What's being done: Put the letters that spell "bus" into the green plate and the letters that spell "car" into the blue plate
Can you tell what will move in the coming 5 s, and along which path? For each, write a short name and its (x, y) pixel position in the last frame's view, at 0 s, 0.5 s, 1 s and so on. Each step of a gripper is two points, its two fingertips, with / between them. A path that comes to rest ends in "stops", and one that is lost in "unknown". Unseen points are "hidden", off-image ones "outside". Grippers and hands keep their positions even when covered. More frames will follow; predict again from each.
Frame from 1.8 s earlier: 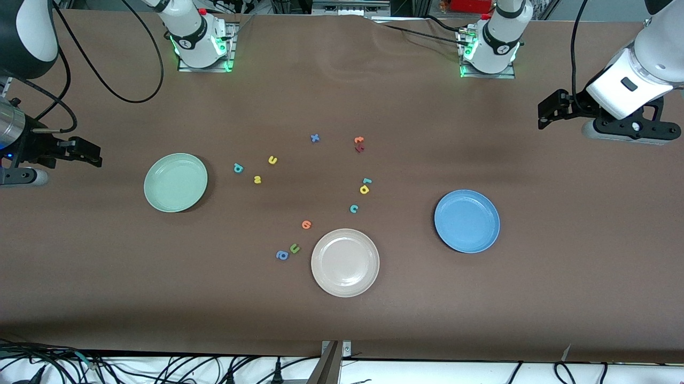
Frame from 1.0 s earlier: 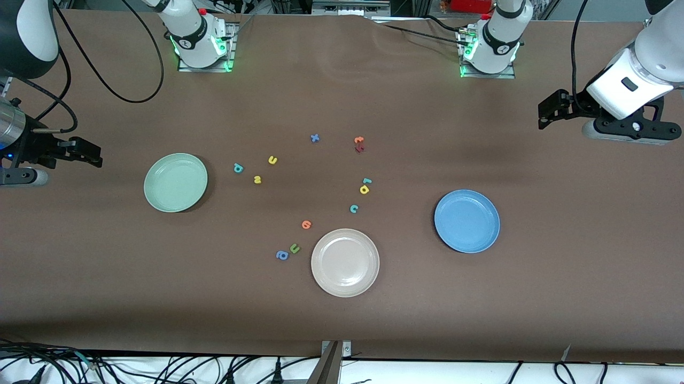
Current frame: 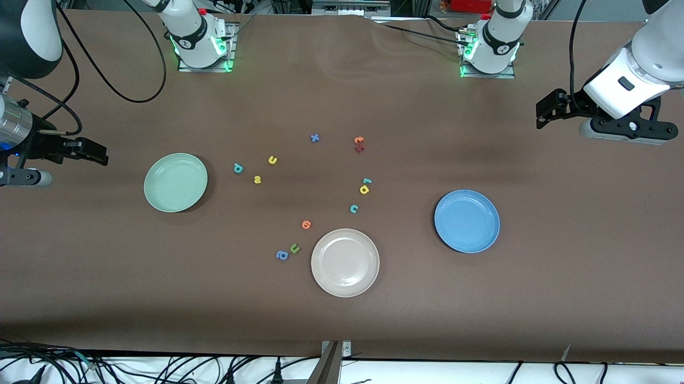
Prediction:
robot's left gripper: (538, 125)/(582, 130) (538, 125)/(581, 130) (538, 124)/(581, 129) (538, 124)/(581, 129) (537, 124)/(581, 129) (536, 124)/(579, 129) (535, 123)/(578, 128) (533, 119)/(576, 125) (474, 133)/(510, 143) (391, 175)/(420, 189) (358, 199)/(379, 213)
robot's right gripper: (65, 161)/(106, 162) (71, 160)/(111, 162) (71, 160)/(111, 162) (71, 160)/(111, 162) (71, 160)/(111, 162) (71, 161)/(111, 162) (71, 161)/(111, 162) (71, 161)/(111, 162) (83, 162)/(122, 164) (134, 170)/(169, 175) (191, 175)/(219, 181)

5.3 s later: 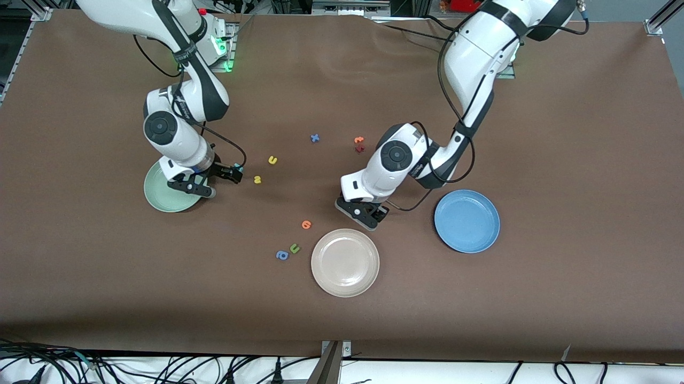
robot's left gripper: (347, 203)/(367, 217) (341, 202)/(357, 214) (347, 207)/(354, 212) (353, 208)/(359, 212) (396, 211)/(402, 215) (443, 222)/(448, 228) (438, 215)/(450, 234) (386, 194)/(409, 213) (358, 189)/(380, 203) (356, 182)/(372, 194) (360, 186)/(366, 190)
robot's right gripper: (211, 175)/(236, 181) (220, 174)/(245, 181) (225, 168)/(248, 177) (226, 165)/(248, 174) (227, 165)/(248, 173) (234, 168)/(245, 172) (235, 168)/(243, 171) (219, 165)/(227, 168) (165, 174)/(174, 176) (158, 180)/(168, 180) (159, 178)/(185, 182)

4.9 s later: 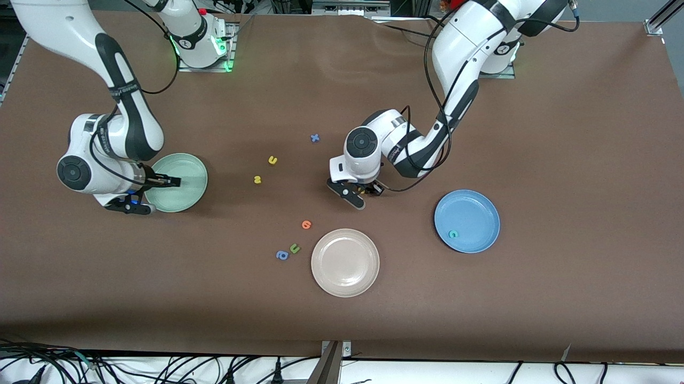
yellow letter s: (258, 179) (258, 179) (258, 179) hidden hidden hidden hidden hidden hidden hidden (186, 180)
yellow letter a: (364, 189) hidden hidden (450, 223) stops
robot's left gripper: (360, 185)/(367, 190) (373, 192)/(380, 196) (428, 206)/(435, 212) (445, 204)/(456, 215) (426, 194)/(449, 214) (389, 186)/(416, 199) (369, 183)/(394, 193) (357, 174)/(380, 183) (360, 176)/(377, 182) (363, 179)/(372, 182) (371, 185)/(379, 187)
robot's right gripper: (155, 178)/(179, 182) (208, 174)/(233, 185) (247, 176)/(269, 188) (250, 174)/(267, 184) (253, 176)/(265, 183) (256, 178)/(262, 182) (216, 175)/(224, 179) (183, 178)/(191, 180) (178, 179)/(191, 181) (179, 171)/(204, 177) (236, 160)/(260, 173)

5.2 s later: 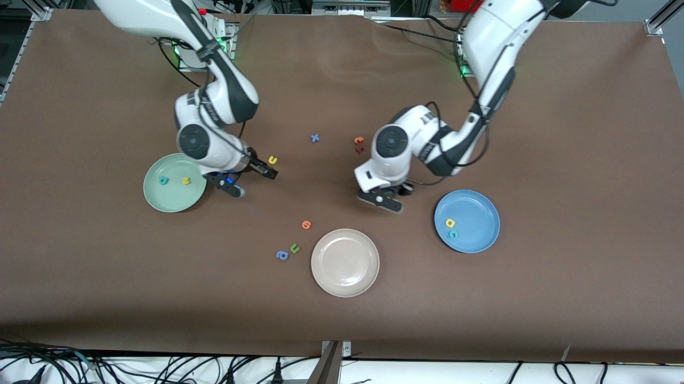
yellow letter u: (273, 160) hidden hidden hidden hidden (272, 160) (271, 161) hidden hidden hidden (181, 170)
robot's left gripper: (386, 190)/(394, 193) (437, 200)/(445, 205) (453, 201)/(467, 212) (457, 184)/(484, 204) (497, 145)/(540, 158) (542, 144)/(586, 150) (548, 141)/(589, 145) (552, 130)/(593, 135) stops
robot's right gripper: (251, 158)/(274, 172) (261, 156)/(281, 169) (269, 153)/(286, 164) (269, 153)/(285, 163) (268, 152)/(284, 161) (272, 155)/(280, 160) (267, 157)/(273, 161) (211, 157)/(218, 160) (172, 160)/(179, 162) (167, 163)/(183, 167) (130, 154)/(160, 161)

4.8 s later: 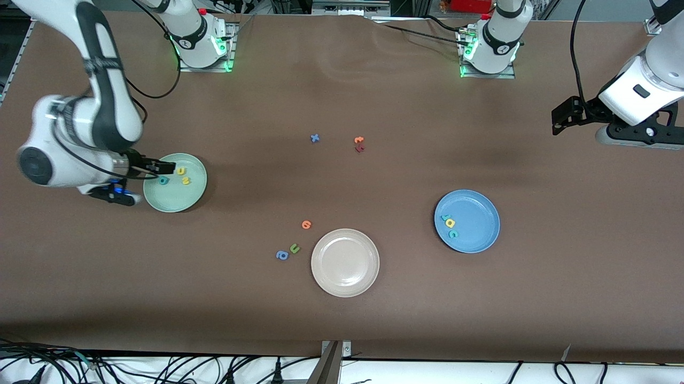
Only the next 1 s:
robot's right gripper: (145, 158)/(173, 165) (97, 150)/(131, 156) (76, 146)/(114, 152)

